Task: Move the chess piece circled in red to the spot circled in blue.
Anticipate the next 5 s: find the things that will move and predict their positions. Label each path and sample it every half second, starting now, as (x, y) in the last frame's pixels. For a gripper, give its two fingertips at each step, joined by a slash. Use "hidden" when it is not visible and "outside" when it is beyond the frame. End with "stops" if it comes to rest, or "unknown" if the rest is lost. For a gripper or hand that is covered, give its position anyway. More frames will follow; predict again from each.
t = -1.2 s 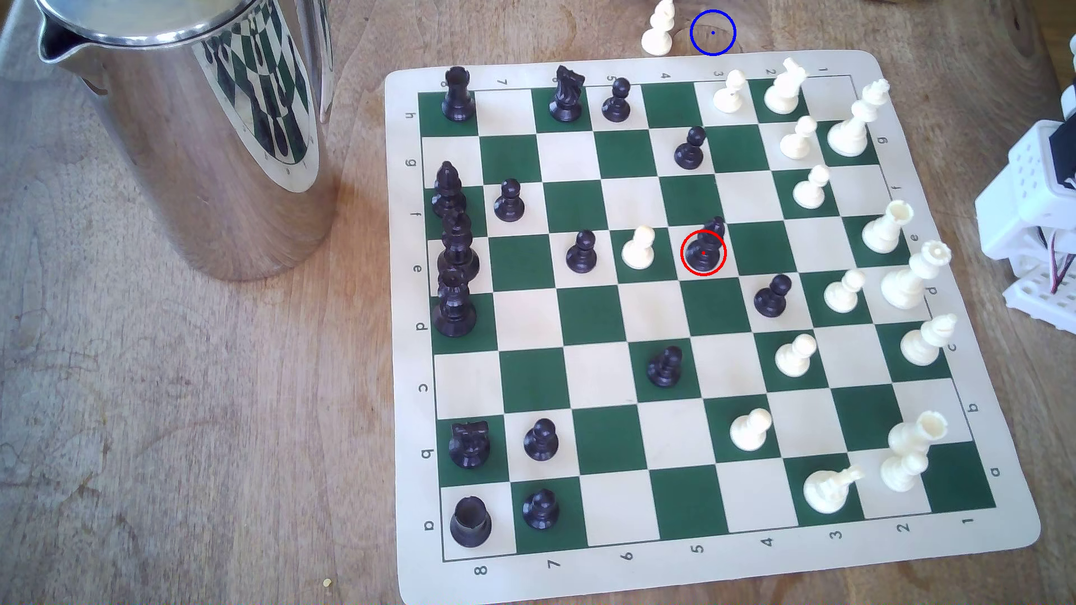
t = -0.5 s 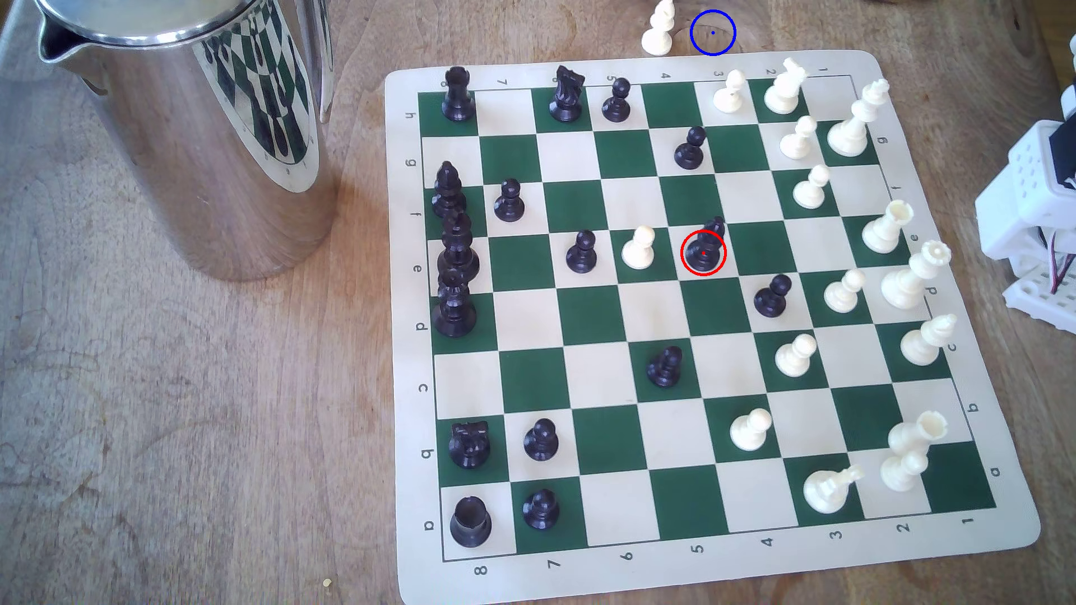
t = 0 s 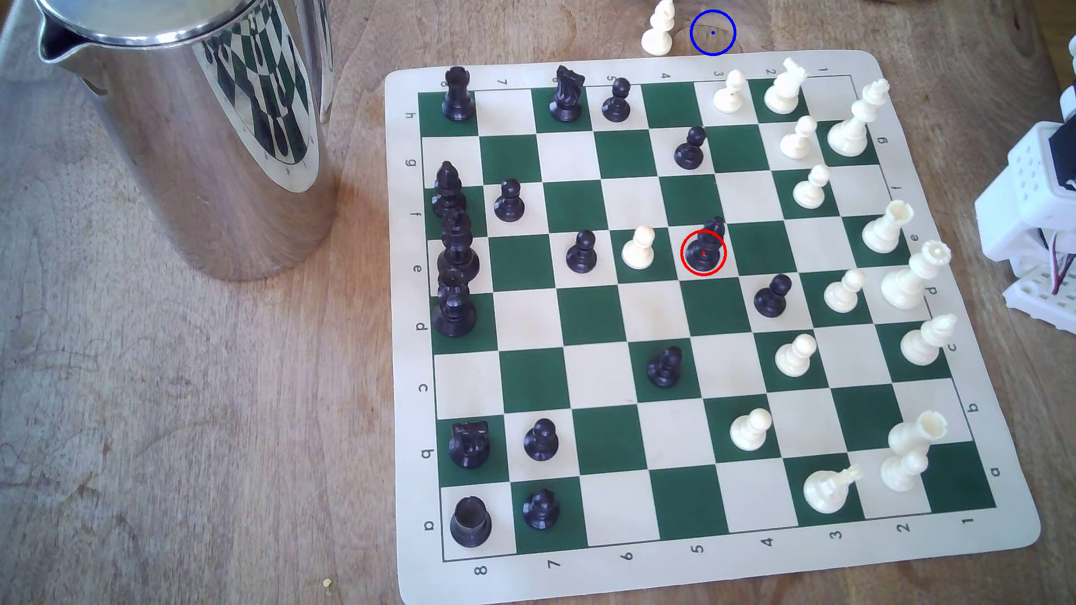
gripper: outside outside (795, 105)/(793, 82) (835, 137)/(828, 97) (866, 204)/(856, 169) (838, 223)/(831, 190) (790, 251)/(784, 218) (743, 242)/(738, 205) (739, 243)/(735, 206) (733, 231)/(730, 192) (718, 220)/(715, 179)

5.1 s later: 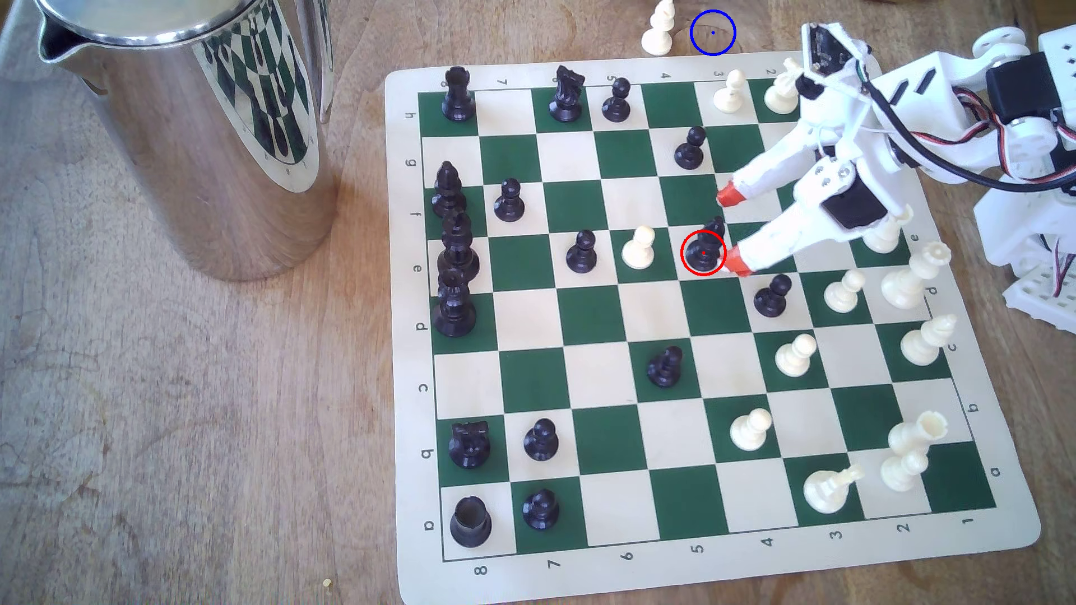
black chess bishop: (706, 245) (706, 245) (706, 245) (704, 245) (695, 250) (693, 250) (693, 250) (694, 252) (707, 215) (738, 91) (746, 26)
gripper: (716, 221)/(713, 181) (711, 237)/(706, 196) (706, 240)/(702, 198) (704, 245)/(702, 224) (707, 256)/(706, 248) (701, 252)/(697, 215) (690, 249)/(686, 211) (687, 252)/(686, 240) (699, 243)/(698, 232) (741, 79)/(743, 69) outside

